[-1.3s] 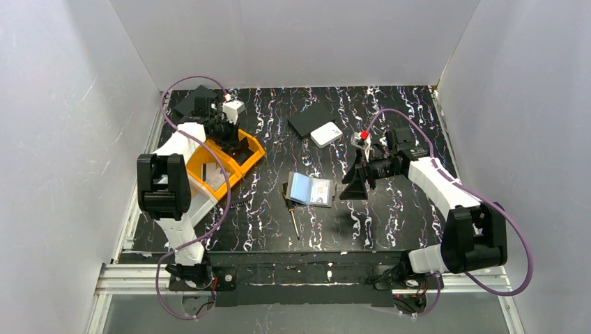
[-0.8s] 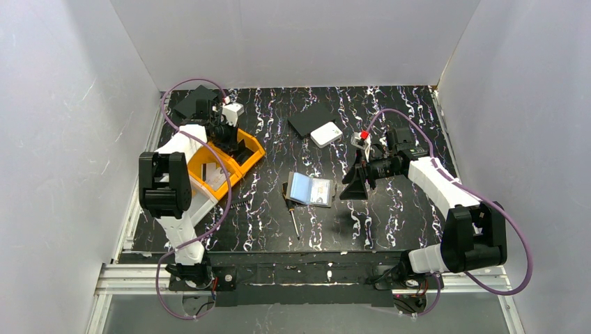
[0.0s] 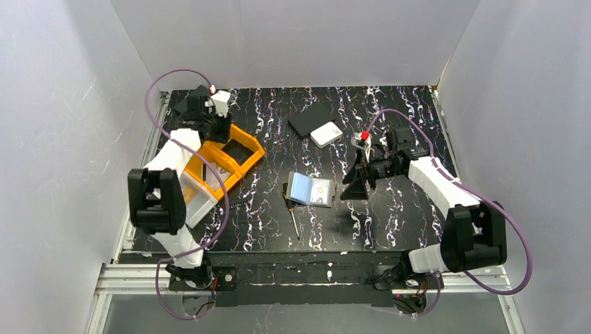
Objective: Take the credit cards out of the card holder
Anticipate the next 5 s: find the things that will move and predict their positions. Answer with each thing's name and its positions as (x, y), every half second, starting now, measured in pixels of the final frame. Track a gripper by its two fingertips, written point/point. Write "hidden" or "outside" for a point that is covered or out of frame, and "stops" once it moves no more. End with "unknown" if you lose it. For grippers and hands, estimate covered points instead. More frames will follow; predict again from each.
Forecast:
robot's left gripper: (220, 133)/(228, 136) (225, 149)/(245, 147) (242, 199)/(256, 196) (238, 209)/(254, 201) (232, 189)/(256, 189) (226, 181)/(250, 184) (227, 185)/(251, 189) (232, 189)/(254, 192) stops
robot's right gripper: (340, 197)/(343, 182) (352, 189)/(359, 173) (364, 186)/(375, 172) (357, 199)/(369, 181) (383, 165)/(406, 153) (388, 153)/(414, 145) (388, 151)/(416, 147) stops

